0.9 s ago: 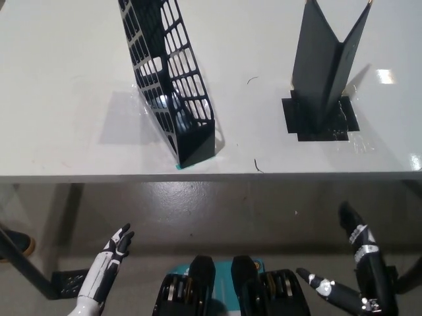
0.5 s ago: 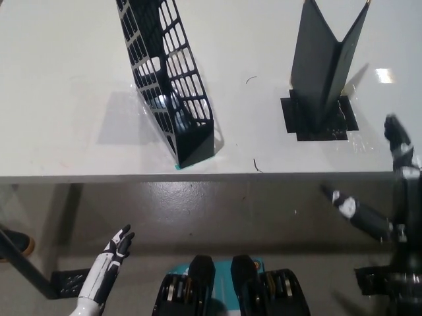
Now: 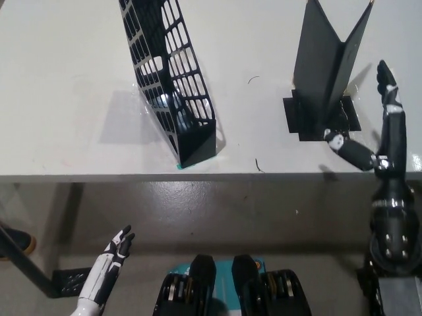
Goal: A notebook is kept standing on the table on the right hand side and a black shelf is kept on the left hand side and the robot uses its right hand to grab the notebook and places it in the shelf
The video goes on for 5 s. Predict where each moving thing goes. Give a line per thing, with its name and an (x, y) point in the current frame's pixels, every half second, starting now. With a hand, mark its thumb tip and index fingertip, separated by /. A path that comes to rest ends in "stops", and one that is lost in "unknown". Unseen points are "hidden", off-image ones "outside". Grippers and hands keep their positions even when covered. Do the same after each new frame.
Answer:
black notebook: (327, 62) (327, 62) (321, 57) (310, 57) (311, 51) (327, 30) (288, 10) (200, 2) (187, 6) (190, 13) (182, 31)
left robot hand: (134, 234)/(130, 226) (134, 235)/(130, 227) (134, 237)/(130, 229) (134, 239)/(130, 230) (134, 239)/(130, 230) (134, 239)/(130, 231) (134, 240)/(130, 232) (134, 238)/(131, 230) (135, 237)/(131, 229) (137, 240)/(133, 233) (139, 242)/(135, 234)
right robot hand: (325, 132)/(382, 61) (311, 103)/(367, 51) (318, 52)/(355, 34) (325, 26)/(351, 34) (342, 21)/(371, 37) (357, 0)/(398, 9) (319, 0)/(372, 0) (232, 0)/(269, 0) (215, 0)/(243, 0) (214, 0)/(240, 0) (190, 0)/(217, 0)

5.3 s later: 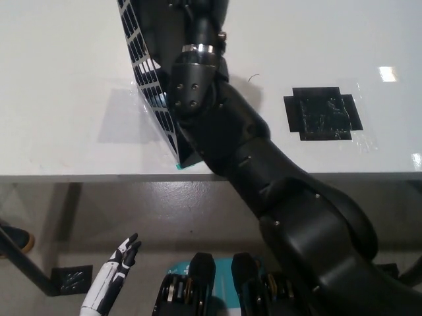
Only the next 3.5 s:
black notebook: (175, 44) (172, 67) (174, 71) stops
right robot hand: (170, 0)/(199, 0) (135, 0)/(183, 0) (125, 0)/(186, 0) (208, 0)/(267, 0) (279, 59)/(361, 0) (303, 211)/(368, 145) (288, 256)/(337, 199) (288, 258)/(333, 204)

